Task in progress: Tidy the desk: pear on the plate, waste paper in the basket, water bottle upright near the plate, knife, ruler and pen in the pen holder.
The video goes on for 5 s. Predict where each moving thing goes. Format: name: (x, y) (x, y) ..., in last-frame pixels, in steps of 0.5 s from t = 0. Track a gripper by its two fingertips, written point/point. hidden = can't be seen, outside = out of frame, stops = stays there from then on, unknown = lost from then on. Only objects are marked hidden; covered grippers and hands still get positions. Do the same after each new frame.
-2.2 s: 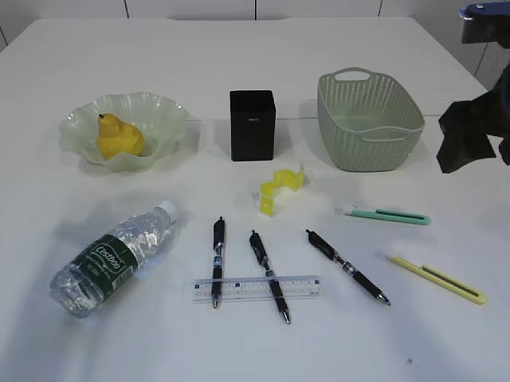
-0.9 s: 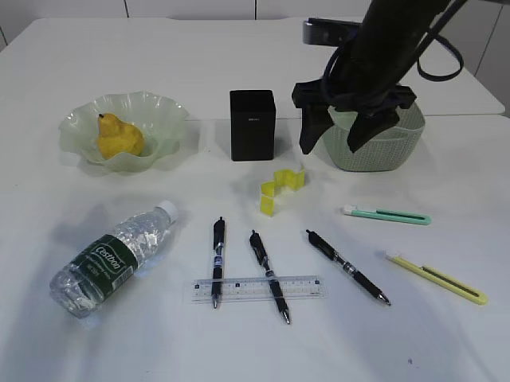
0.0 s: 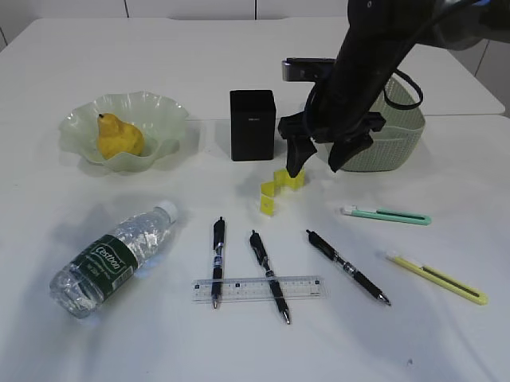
robot's right gripper: (293, 171)/(329, 166) (286, 150)/(320, 144) (298, 146)/(331, 136) (298, 148)/(330, 137) (288, 155)/(318, 143) (283, 173)/(311, 159) (284, 182)/(311, 167) (282, 178)/(308, 163) (279, 177)/(306, 162) (280, 175)/(302, 163) (284, 173)/(298, 165)

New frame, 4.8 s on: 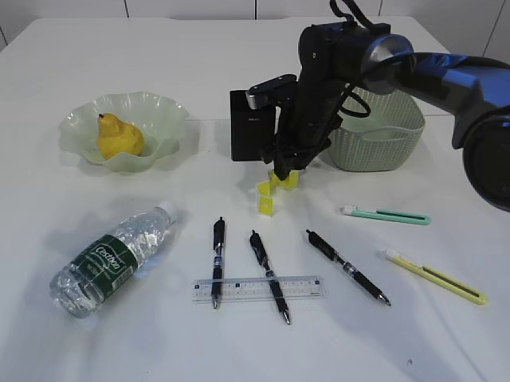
folded yellow paper strip: (277, 188) (275, 188) (276, 188) (276, 186) (276, 185) (276, 185) (273, 168) (273, 147) (278, 131) (286, 115) (317, 92)
robot's right gripper: (282, 174)/(300, 164) (286, 173)/(298, 166) (290, 175)/(301, 169) (297, 177)/(300, 176) (299, 177)/(299, 177) (299, 177)/(299, 177) (298, 166)/(298, 166) (296, 141)/(296, 141) (305, 126)/(305, 126) (311, 104)/(311, 104) (346, 83)/(346, 83)

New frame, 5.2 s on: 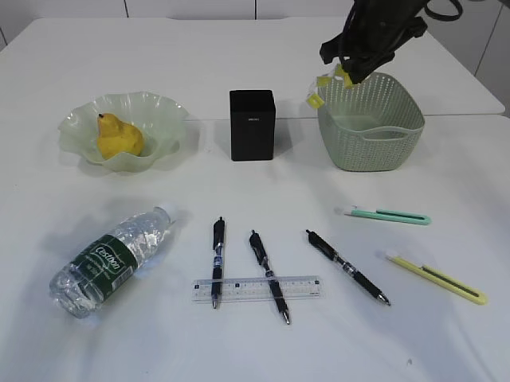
folded yellow paper strip: (329, 84) (366, 81) (367, 89) (367, 89) (365, 98) (362, 105) (362, 113) (365, 123) (367, 138) stops
robot's right gripper: (360, 77)/(360, 77) (394, 72)/(394, 72) (394, 81)/(394, 81) (394, 81)/(394, 81) (392, 90)/(392, 90) (389, 101)/(389, 101) (388, 107)/(388, 106) (380, 108)/(396, 105) (378, 107)/(397, 103) (389, 70)/(409, 66) (400, 42)/(421, 38)

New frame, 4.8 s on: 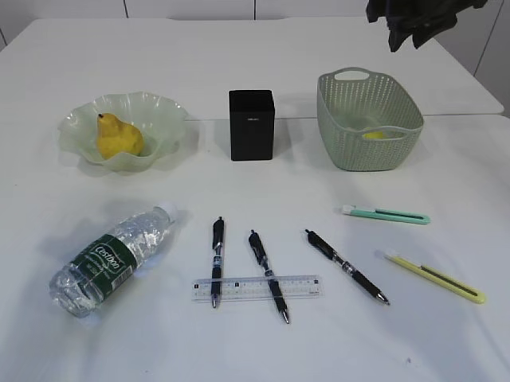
robot's left gripper: outside outside outside outside outside outside outside outside/(3, 163) (5, 170)/(29, 173) (73, 189)/(95, 193) (104, 209)/(125, 215)
robot's right gripper: (396, 44)/(417, 41) (407, 25)/(429, 22) (423, 35)/(446, 32) (429, 82)/(452, 78) (439, 127)/(463, 122) (444, 175)/(468, 171) (450, 190)/(474, 185) stops

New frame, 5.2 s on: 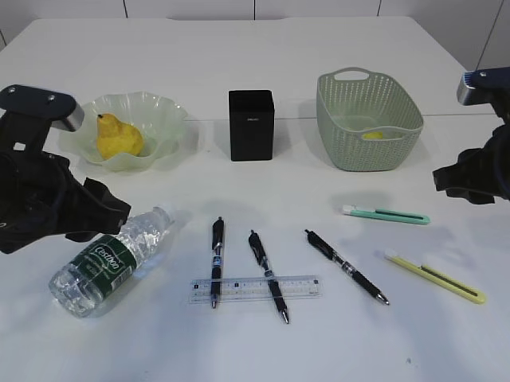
robot's left gripper: (104, 209)/(125, 215) (100, 219)/(121, 225) (102, 164)/(123, 171) (104, 159)/(124, 166) (118, 166)/(137, 174) (110, 177)/(149, 197) (115, 192)/(154, 212) (120, 200)/(152, 217) (122, 197)/(156, 215) (127, 205)/(162, 224) (129, 221)/(162, 240)

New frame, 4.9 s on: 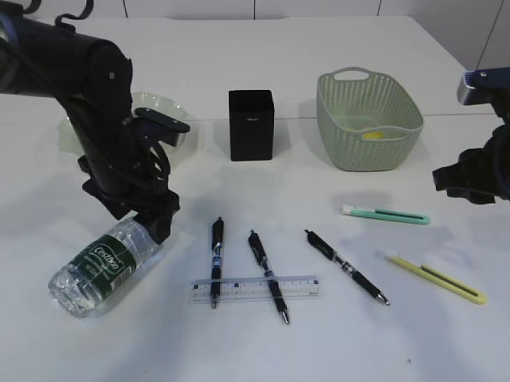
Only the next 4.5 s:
clear water bottle with green label: (113, 259) (114, 260) (113, 260) (112, 260) (111, 259) (110, 258) (112, 253) (117, 228) (116, 211) (118, 182)
robot's left gripper: (129, 218)/(162, 236) (130, 224)/(163, 243) (128, 227)/(161, 246) (123, 232)/(155, 253) (127, 234)/(148, 248) (128, 234)/(148, 248) (129, 231)/(148, 245) (138, 200)/(158, 212) (131, 183)/(152, 196) (133, 159)/(155, 171)

